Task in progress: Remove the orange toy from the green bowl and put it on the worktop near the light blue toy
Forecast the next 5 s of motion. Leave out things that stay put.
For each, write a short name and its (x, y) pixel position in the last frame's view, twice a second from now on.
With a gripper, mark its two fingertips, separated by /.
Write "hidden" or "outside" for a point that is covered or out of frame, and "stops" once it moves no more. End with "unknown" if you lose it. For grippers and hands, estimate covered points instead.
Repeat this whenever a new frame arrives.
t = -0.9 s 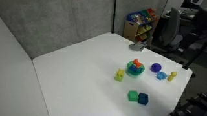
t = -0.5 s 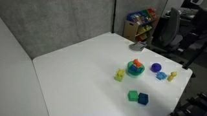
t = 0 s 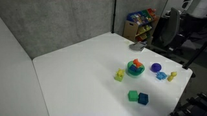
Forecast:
orange toy: (137, 63) (137, 63) (137, 63) (138, 63) (138, 63) (138, 63) (138, 63) (137, 62) (138, 58) (143, 59) (148, 61)
gripper: (178, 48)/(170, 54) (165, 51)/(156, 55) (154, 57)/(146, 61) (150, 58)/(143, 63) (145, 60)/(138, 65) (144, 62)/(137, 66) (143, 64)/(138, 67) (141, 63)/(139, 64) (142, 57)/(140, 58) (145, 56)/(143, 57) (153, 61)/(151, 62)

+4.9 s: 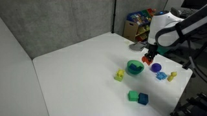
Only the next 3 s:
orange toy: (147, 60) (158, 67) (160, 78) (158, 81) (157, 83) stops
gripper: (152, 60)/(150, 61) (164, 66)/(162, 67) (168, 69)/(163, 71) (166, 64)/(157, 69) (161, 55)/(153, 59) (164, 42)/(154, 46) (172, 26)/(165, 29)

